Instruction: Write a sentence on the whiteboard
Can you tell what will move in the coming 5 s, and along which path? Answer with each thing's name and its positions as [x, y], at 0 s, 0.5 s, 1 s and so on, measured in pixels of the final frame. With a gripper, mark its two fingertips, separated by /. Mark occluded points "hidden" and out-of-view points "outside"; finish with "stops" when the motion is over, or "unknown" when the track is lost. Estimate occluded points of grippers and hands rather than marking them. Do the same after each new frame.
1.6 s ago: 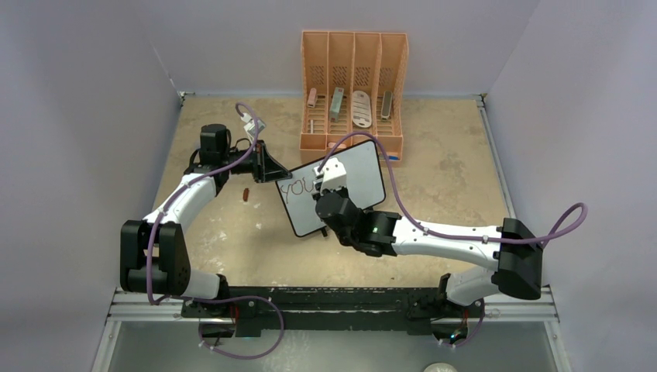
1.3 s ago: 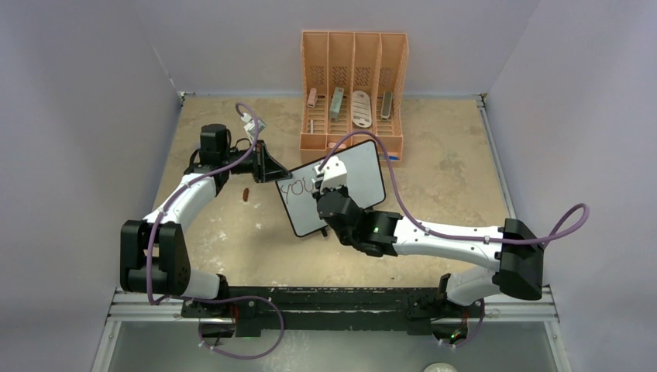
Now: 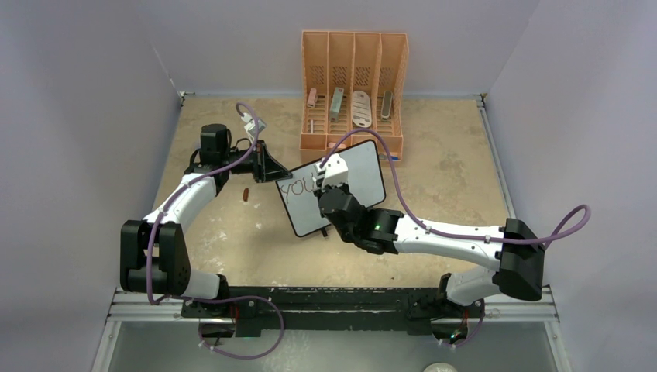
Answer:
white marker pen: [318, 184] [319, 187] [320, 189] [322, 190] [324, 193] [336, 188] [340, 183] [339, 181] stops
robot's right gripper: [321, 187]/[324, 187] [322, 190]/[324, 189] [323, 193]/[325, 192] [325, 196]/[327, 195] [327, 198]/[329, 197] [336, 190]/[338, 189] [341, 184]/[343, 184] [339, 182]/[342, 182] [339, 182]/[341, 181] stops

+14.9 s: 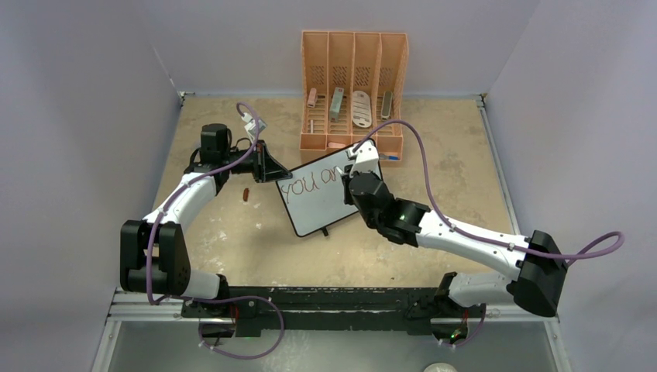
robot's right gripper: [345, 176]/[348, 176] [351, 172]/[353, 172] [350, 179]/[352, 178] [349, 180]/[351, 180] [349, 180]/[351, 179] [353, 177]/[355, 176] [353, 174]/[355, 174] [350, 173]/[352, 173] [347, 177]/[349, 176] [348, 182]/[350, 182] [355, 187]/[357, 186]

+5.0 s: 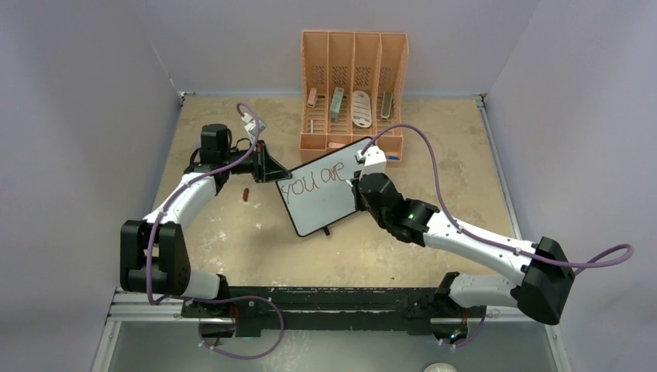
white marker pen: [353, 186] [357, 182] [356, 183] [342, 202] [333, 211] [325, 219] [321, 219] [316, 217] [311, 215] [309, 213] [307, 212]
robot's right gripper: [355, 187]/[357, 186] [358, 181]/[360, 181] [355, 183]/[357, 183] [340, 201]/[343, 200] [328, 218]/[330, 217] [323, 221]/[325, 220] [320, 220]/[322, 219] [316, 217]/[318, 216] [311, 216]/[313, 215] stops

